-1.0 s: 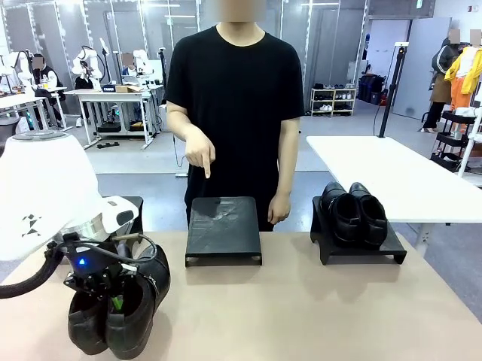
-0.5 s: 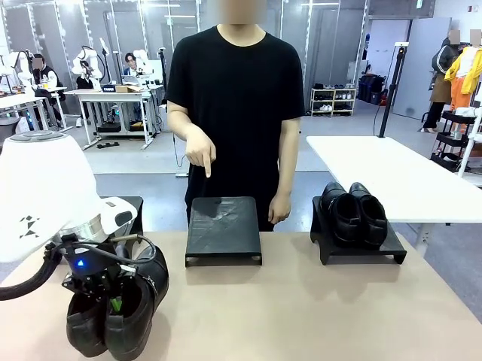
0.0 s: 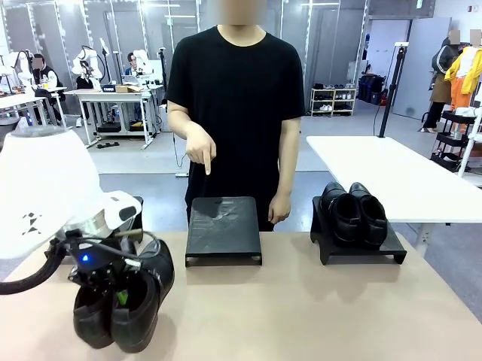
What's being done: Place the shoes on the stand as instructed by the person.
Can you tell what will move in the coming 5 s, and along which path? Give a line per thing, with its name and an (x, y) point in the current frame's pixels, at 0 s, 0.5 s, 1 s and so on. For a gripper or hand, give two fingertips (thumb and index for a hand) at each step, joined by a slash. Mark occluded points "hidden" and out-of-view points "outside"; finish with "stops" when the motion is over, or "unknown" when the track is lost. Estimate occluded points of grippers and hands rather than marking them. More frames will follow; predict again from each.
pair of black shoes: (123, 295) (152, 243) (173, 226) (195, 209) (212, 197) (214, 203) (217, 209) (218, 215) stops
hand on the left: (214, 157)/(208, 174) (214, 158)/(208, 175) outside outside outside outside outside outside (193, 208)/(190, 214) (191, 210)/(189, 216) (189, 213)/(185, 218)
hand on the right: (269, 220)/(273, 224) (269, 220)/(273, 224) (267, 220)/(272, 224) (266, 220)/(270, 224) (265, 220)/(270, 224) (270, 219)/(275, 222) (275, 217)/(279, 221) (279, 216)/(283, 220) (279, 216)/(283, 220) (273, 217)/(278, 221) (265, 219)/(270, 222)
robot's left gripper: (121, 303)/(117, 303) (150, 251)/(146, 251) (184, 215)/(180, 215) (204, 201)/(201, 202) (217, 196)/(214, 196) (218, 203)/(215, 203) (219, 212)/(217, 212) (225, 214)/(212, 213) (233, 210)/(206, 209) stops

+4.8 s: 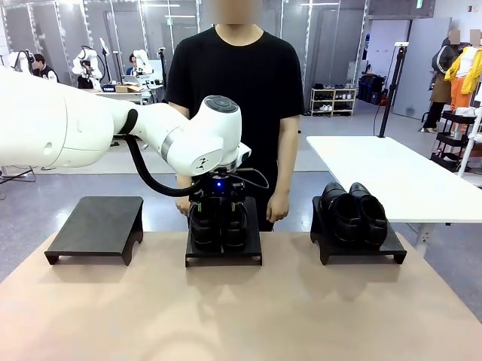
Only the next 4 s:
hand on the left: (190, 211)/(188, 217) (187, 215)/(182, 218) (186, 216)/(180, 219) (187, 217)/(182, 219) (188, 217)/(183, 220) (188, 218)/(183, 221) (188, 220)/(183, 223) (186, 221)/(182, 223) (188, 225)/(185, 228)
robot's left gripper: (232, 208)/(202, 207) (232, 208)/(202, 208) (232, 208)/(202, 208) (239, 196)/(209, 196) (207, 173)/(173, 178) (111, 203)/(91, 216) (13, 232)/(17, 255) outside outside

